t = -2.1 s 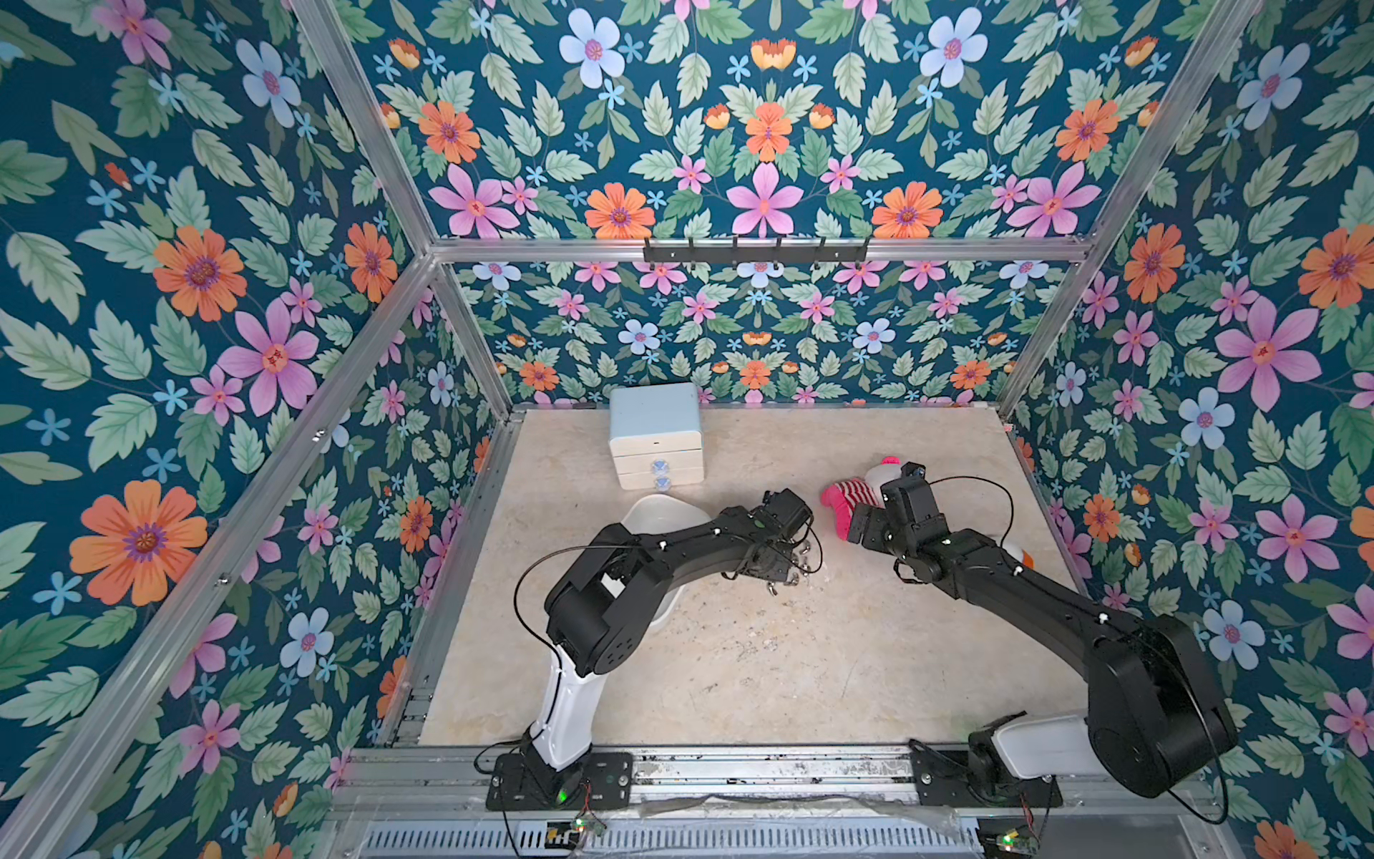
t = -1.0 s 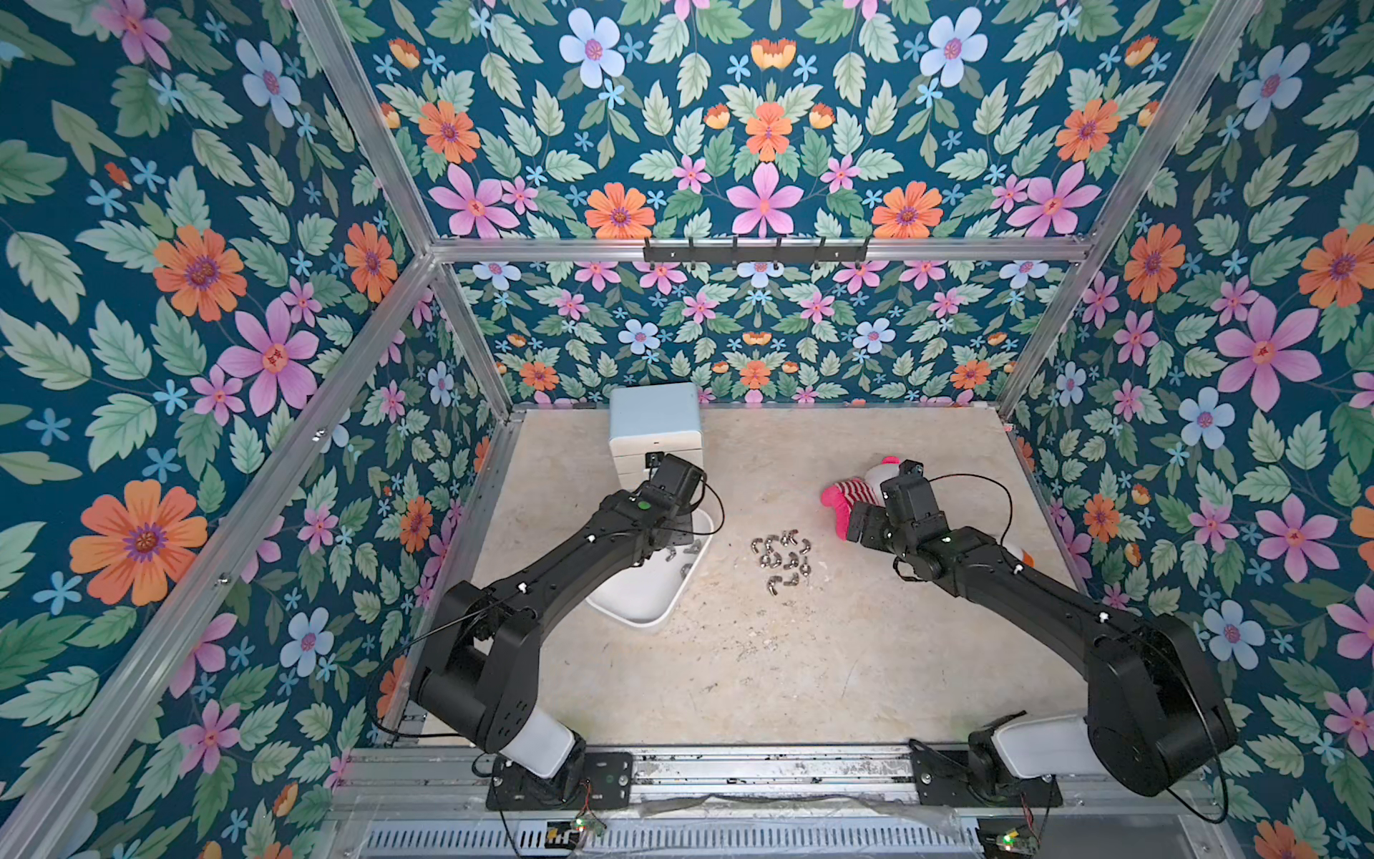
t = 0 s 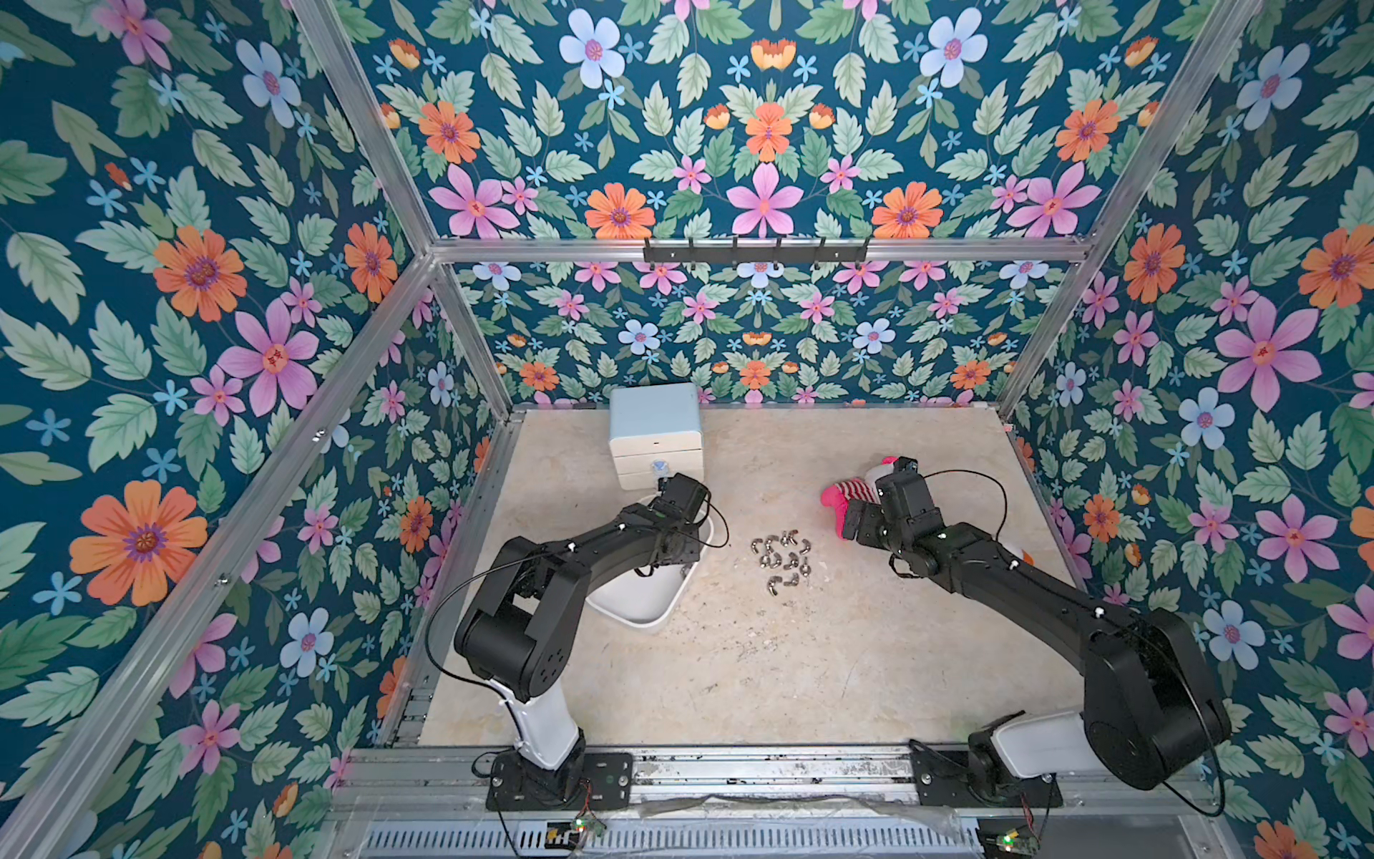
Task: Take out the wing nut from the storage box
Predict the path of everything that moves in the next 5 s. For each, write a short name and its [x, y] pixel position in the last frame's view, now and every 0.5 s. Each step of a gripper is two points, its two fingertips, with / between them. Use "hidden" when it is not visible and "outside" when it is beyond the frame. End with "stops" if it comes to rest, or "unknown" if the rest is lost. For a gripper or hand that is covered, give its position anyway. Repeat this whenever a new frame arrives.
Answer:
left gripper: [666, 550]/[681, 556] [668, 551]/[678, 556] [672, 549]/[678, 554] [676, 537]/[682, 541] [699, 529]/[705, 533] [741, 544]/[747, 548] [749, 565]/[755, 569] [745, 568]/[756, 575] [746, 564]/[761, 572] [721, 538]/[737, 547] [654, 532]/[672, 539]

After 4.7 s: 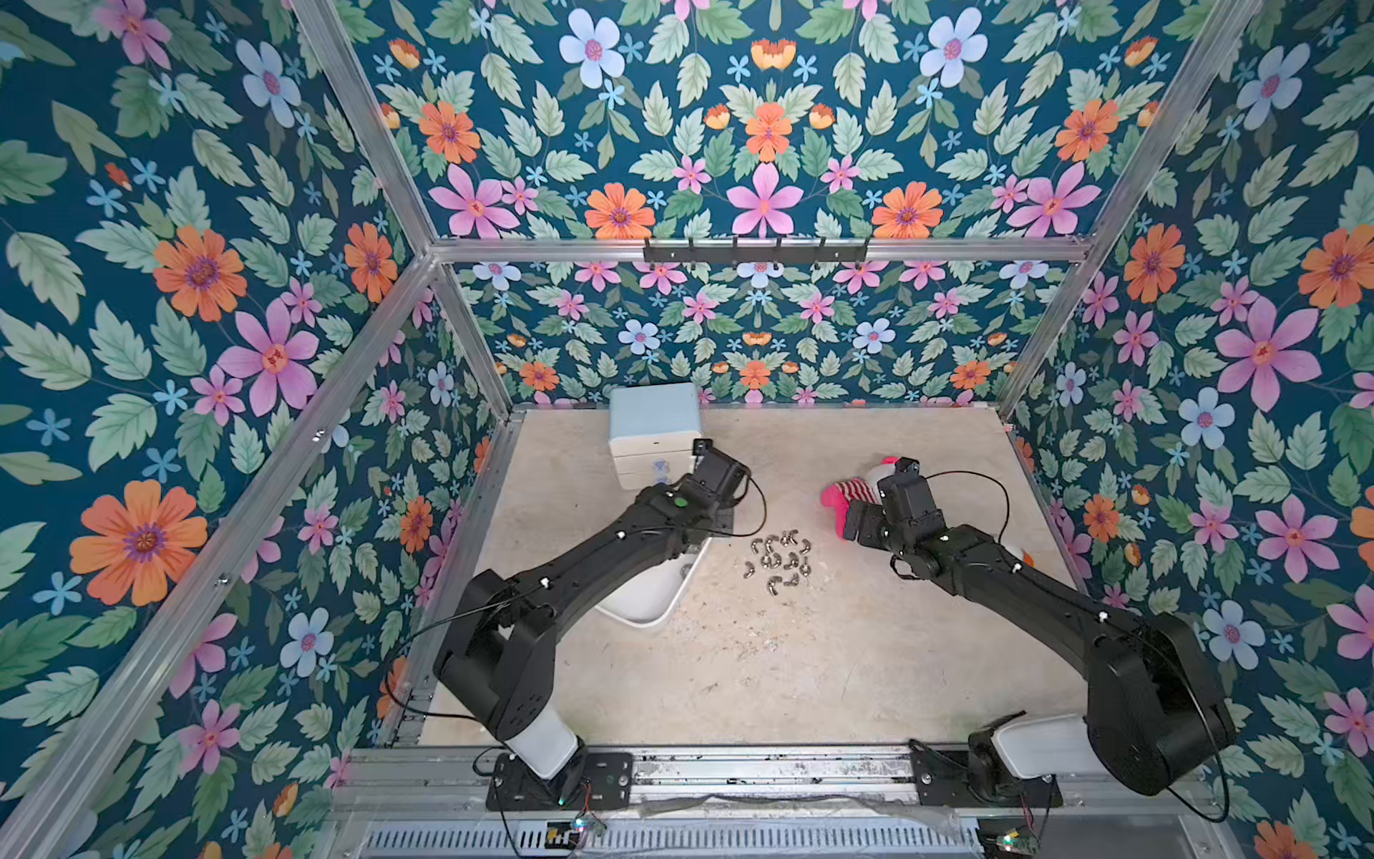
metal wing nut: [685, 569] [685, 569] [692, 565] [699, 561] [696, 542] [687, 550] stops
left gripper: [700, 522]/[717, 530] [623, 539]/[642, 545] [619, 546]/[638, 552] [625, 557]/[634, 560] [623, 562]/[627, 565] [615, 572]/[621, 574] [608, 565]/[623, 568] [620, 544]/[641, 549] [647, 538]/[667, 543] [666, 535]/[683, 539] [668, 535]/[683, 539]

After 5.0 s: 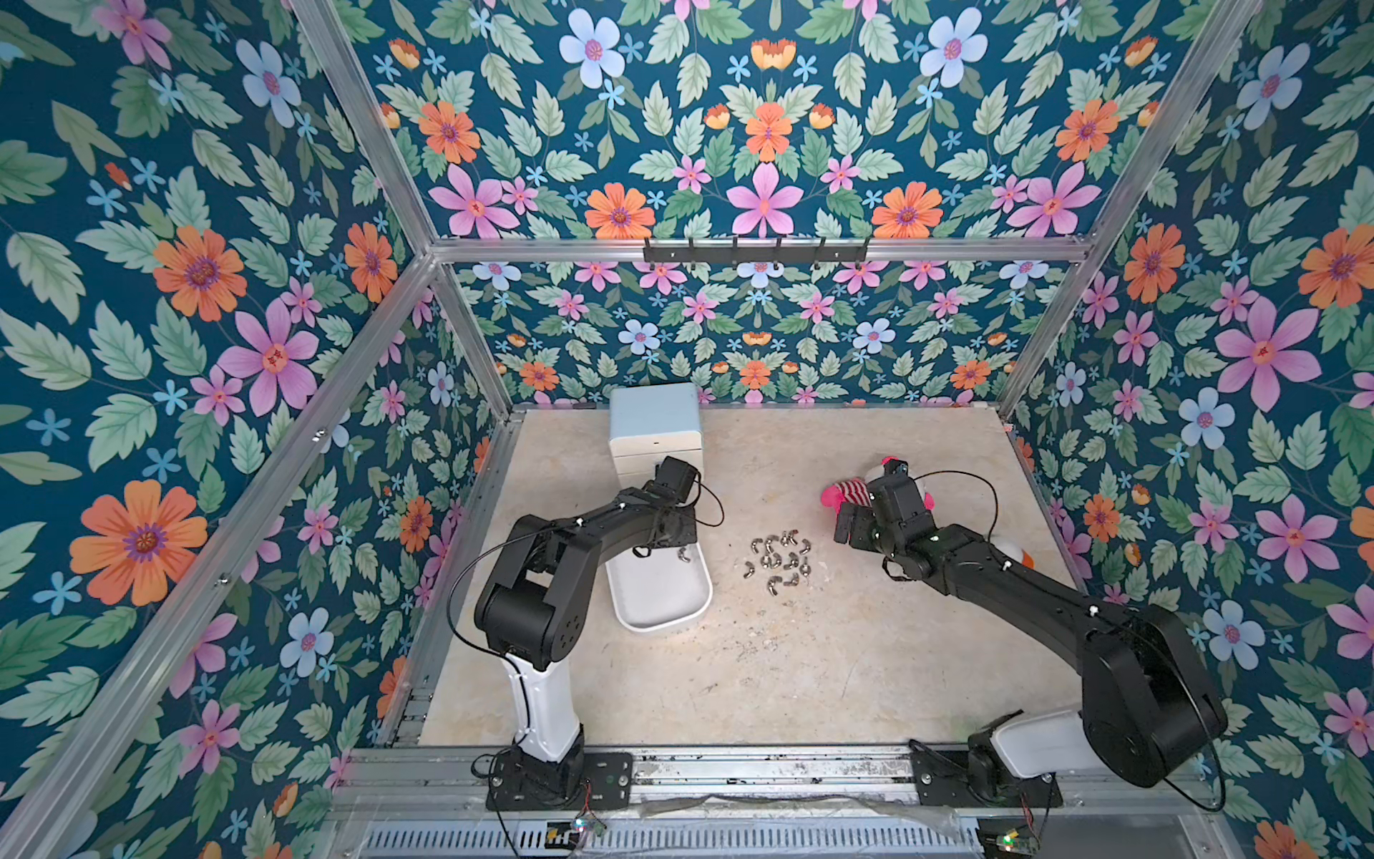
left gripper: [668, 535]/[683, 539] [672, 535]/[678, 537] [678, 518]/[685, 520] [709, 509]/[715, 512] [732, 517]/[738, 521] [738, 534]/[744, 539] [741, 544]/[747, 549] [738, 545]/[750, 553] [736, 543]/[751, 551] [731, 527]/[746, 536] [698, 528]/[714, 535]

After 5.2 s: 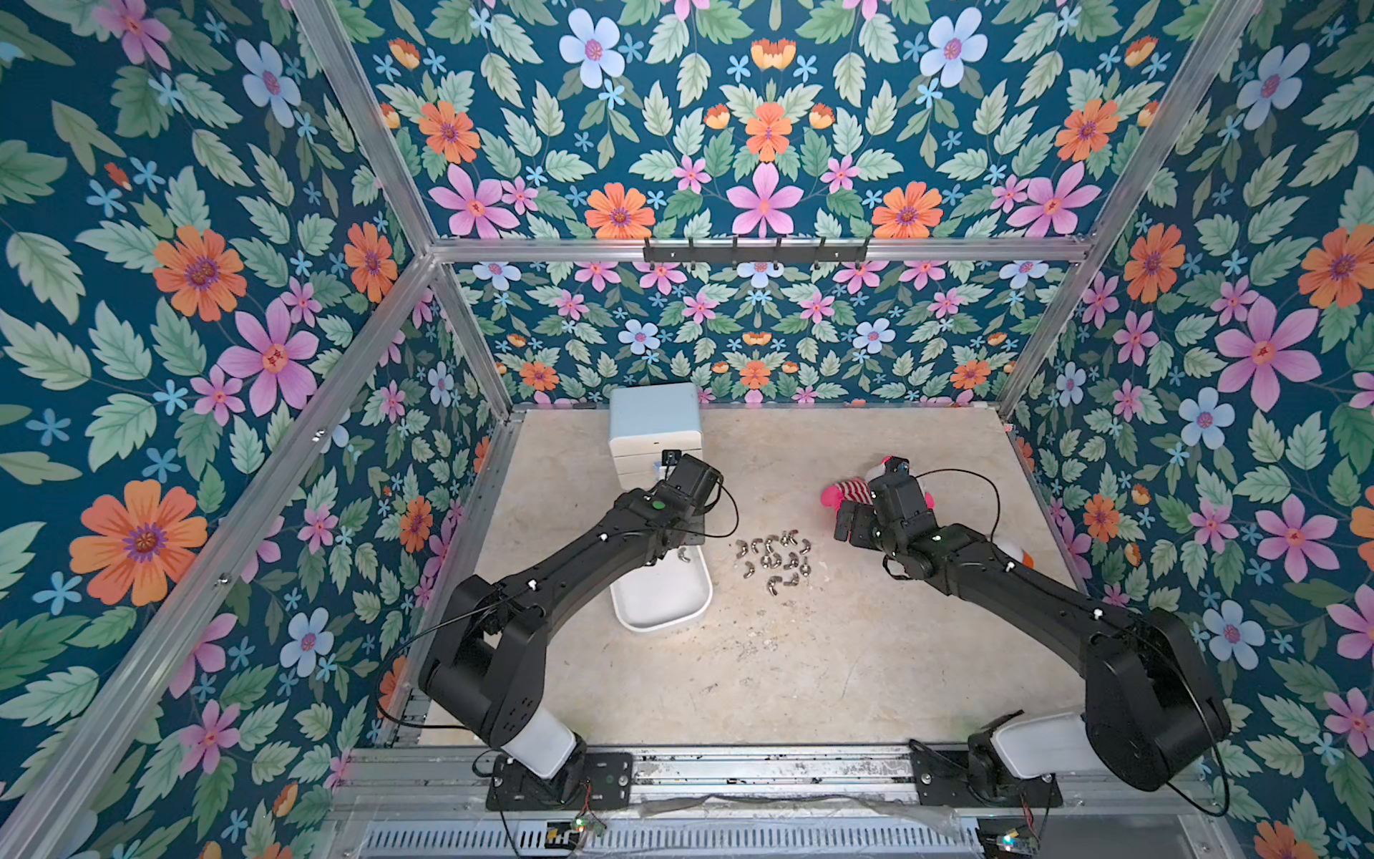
left gripper: [678, 535]/[696, 541] [674, 548]/[691, 554] [676, 552]/[691, 558] [681, 554]/[687, 558] [681, 546]/[687, 551] [699, 535]/[705, 539] [735, 541]/[741, 545] [744, 565]/[751, 569] [754, 588]/[760, 593] [745, 578]/[755, 586] [732, 563]/[745, 572]

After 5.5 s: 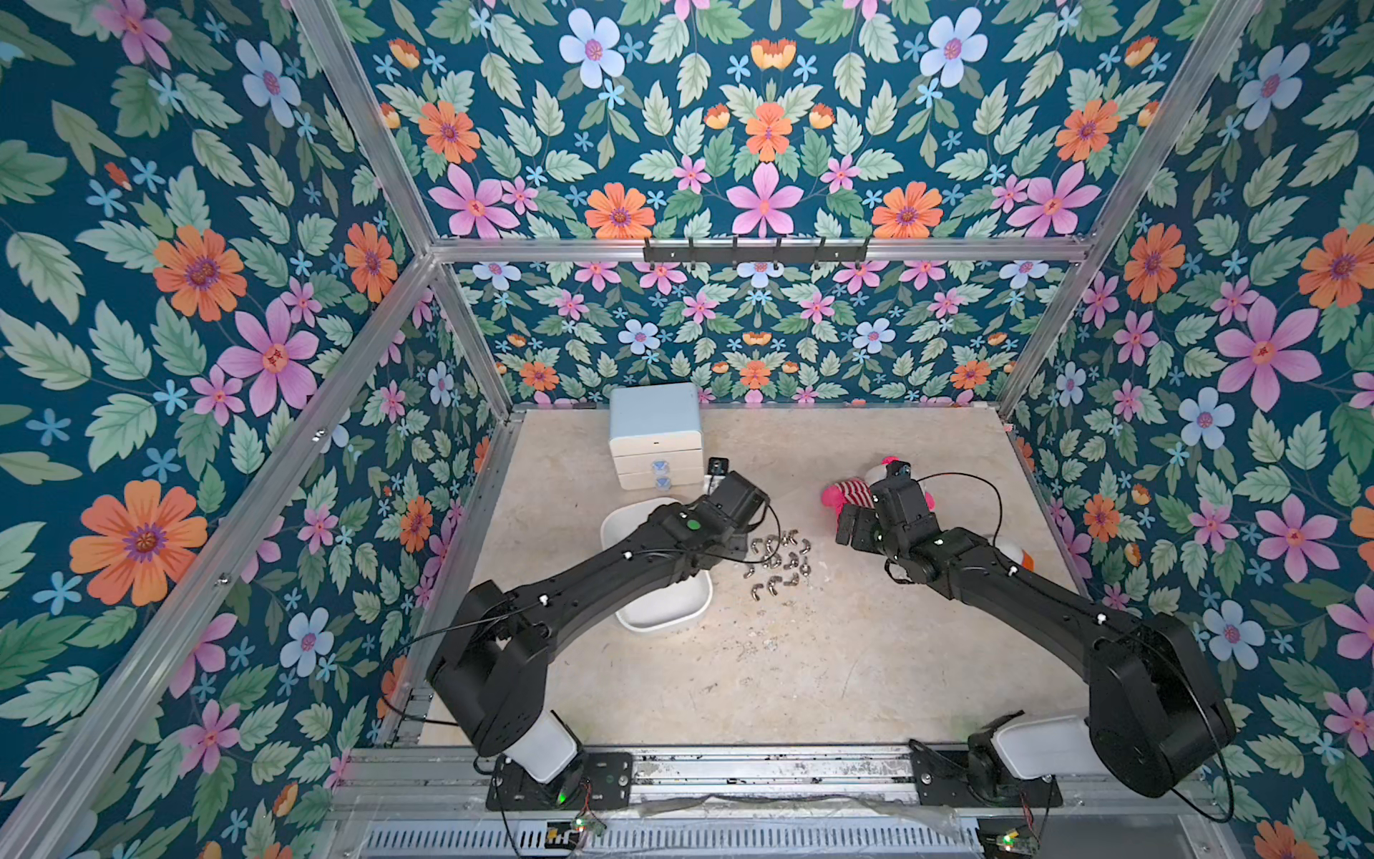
white plastic storage box: [657, 565] [657, 565] [657, 565] [657, 563] [666, 554] [698, 550] [708, 581] [706, 612] [698, 621] [685, 550] [672, 530]
left gripper: [719, 548]/[734, 558] [646, 570]/[666, 577] [609, 578]/[625, 582] [613, 570]/[619, 573] [622, 563]/[629, 565] [650, 550]/[657, 553] [663, 568]/[669, 573] [670, 588]/[674, 593] [668, 593]/[672, 597] [661, 548]/[666, 552] [631, 533]/[637, 538]

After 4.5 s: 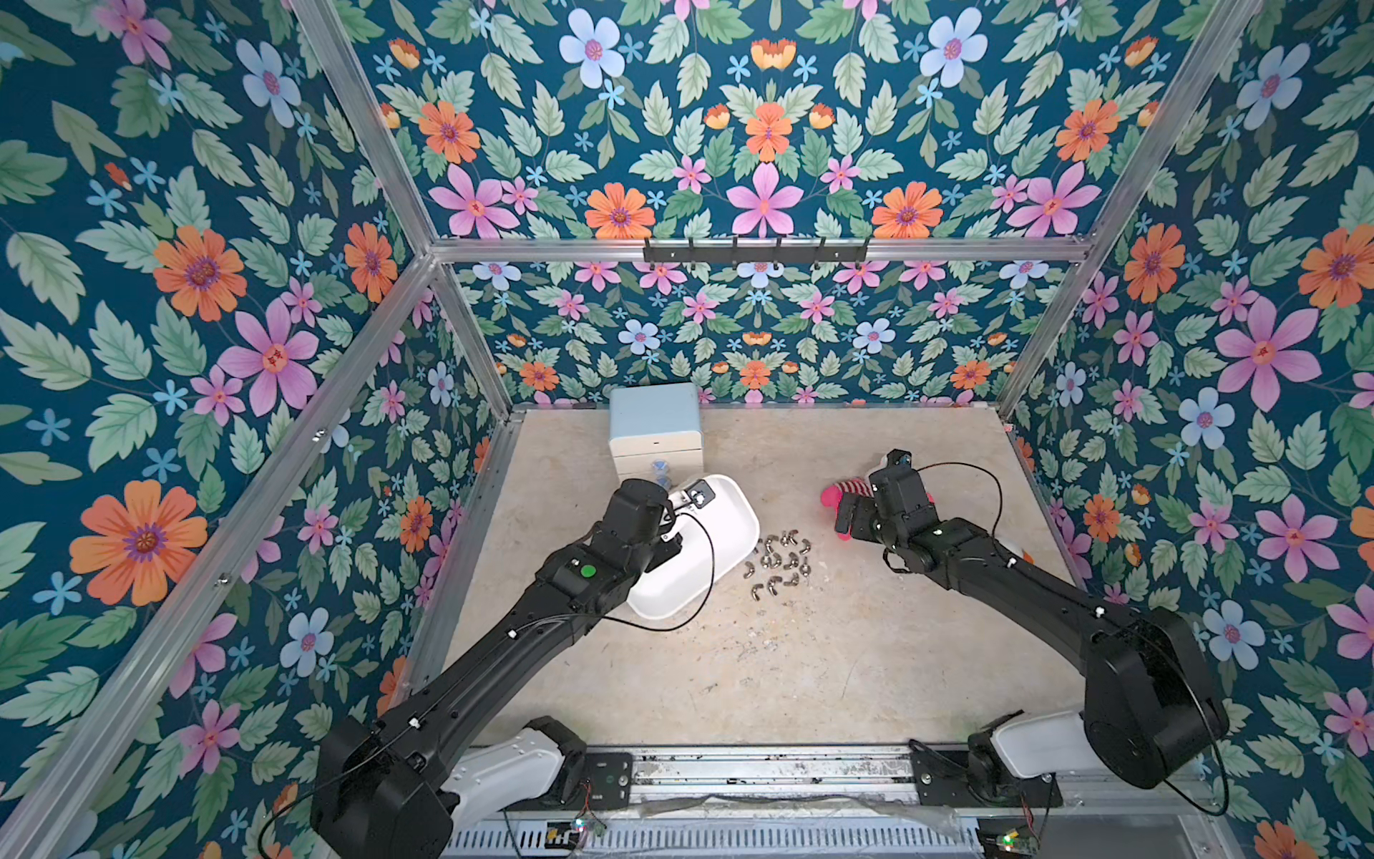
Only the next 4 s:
left gripper: [661, 548]/[666, 552] [631, 533]/[637, 538] [633, 549]/[640, 552] [627, 557]/[634, 559] [619, 539]/[640, 541] [589, 514]/[639, 514] [522, 512]/[603, 502] [523, 528]/[600, 514] [530, 539]/[608, 520]
right gripper: [835, 528]/[844, 498] [835, 526]/[844, 498] [835, 530]/[844, 502] [833, 530]/[842, 503] [838, 529]/[846, 500] [865, 525]/[875, 494] [932, 525]/[955, 493] [942, 549]/[966, 514] [938, 556]/[964, 518]

